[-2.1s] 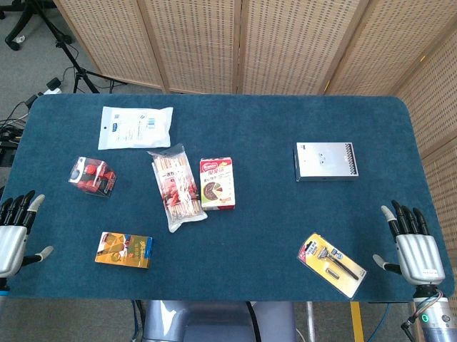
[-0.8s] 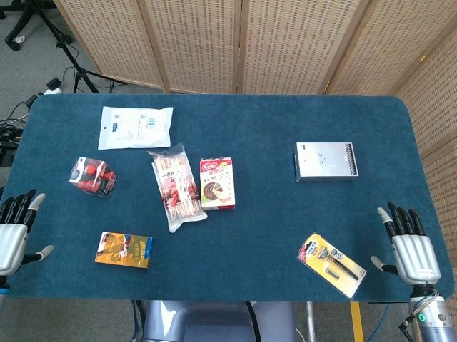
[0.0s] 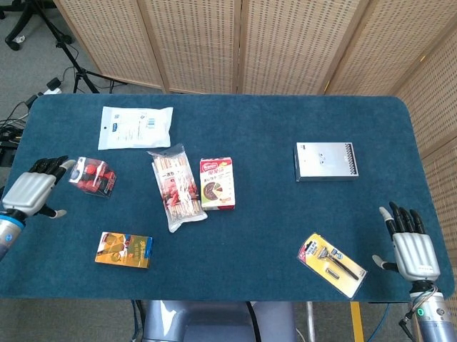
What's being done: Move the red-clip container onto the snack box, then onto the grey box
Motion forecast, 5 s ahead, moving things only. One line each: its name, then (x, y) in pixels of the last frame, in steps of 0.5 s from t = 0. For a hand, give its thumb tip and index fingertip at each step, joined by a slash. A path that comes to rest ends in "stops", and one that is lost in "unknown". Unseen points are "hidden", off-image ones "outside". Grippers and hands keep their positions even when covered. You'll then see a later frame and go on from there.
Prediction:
clear container of red clips: (93, 177) (93, 177) (94, 176) (96, 172) (116, 167) (161, 162) (208, 170) (223, 177) (219, 179) stops
left robot hand: (65, 212)/(74, 162) (66, 194)/(79, 147) (81, 189)/(93, 150) (87, 184)/(98, 151) (106, 179)/(116, 146) (149, 175)/(161, 141) (197, 184)/(210, 147) (213, 191)/(228, 153) (209, 192)/(226, 155) (206, 194)/(230, 149) (201, 183)/(221, 131)
right robot hand: (373, 256)/(381, 208) (373, 255)/(379, 207) (372, 255)/(378, 207) (372, 254)/(378, 207) (373, 254)/(380, 207) (373, 255)/(381, 207) (376, 254)/(385, 205) (378, 252)/(388, 204) stops

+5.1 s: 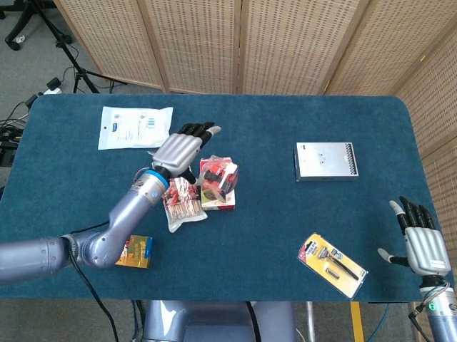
clear container of red clips: (218, 178) (218, 178) (218, 178) (218, 178) (218, 178) (218, 178) (218, 178) (218, 178) (219, 178) (222, 179) (229, 178)
left robot hand: (201, 181)/(220, 128) (137, 184)/(143, 128) (85, 244)/(83, 193) (81, 249)/(77, 200) (79, 247)/(74, 198) (77, 245)/(70, 195) (80, 246)/(73, 197) stops
right robot hand: (379, 250)/(391, 202) (374, 249)/(385, 201) (368, 248)/(376, 201) (337, 230)/(336, 181) (295, 216)/(288, 166) (253, 206)/(240, 155) (231, 208)/(220, 163) (217, 200)/(198, 156) (215, 200)/(197, 158) (221, 196)/(208, 159) (225, 195)/(214, 160)

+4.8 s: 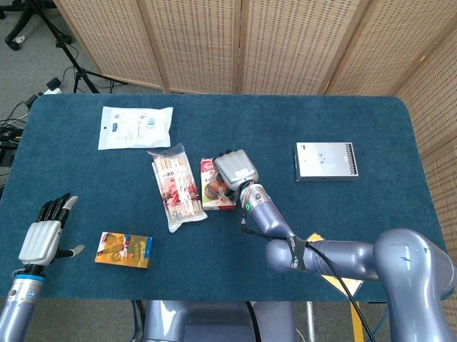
clear container of red clips: (228, 180) (231, 175) (243, 164) (276, 147) (303, 138) (321, 140) (327, 146) (325, 152) (326, 154) stops
left robot hand: (83, 247)/(76, 197) (84, 247)/(77, 197) (84, 247)/(77, 197) (86, 248)/(80, 199) (87, 249)/(82, 200) (88, 250)/(83, 201) (88, 251)/(85, 201) (89, 251)/(86, 202) (89, 251)/(85, 201) (88, 250)/(83, 200) (86, 248)/(79, 198)
right robot hand: (224, 196)/(214, 161) (227, 192)/(215, 158) (238, 182)/(226, 147) (270, 162)/(263, 127) (295, 151)/(290, 116) (313, 148)/(311, 116) (319, 152)/(319, 120) (318, 156)/(320, 124) (319, 156)/(320, 123) (313, 157)/(312, 114) (298, 170)/(295, 119)

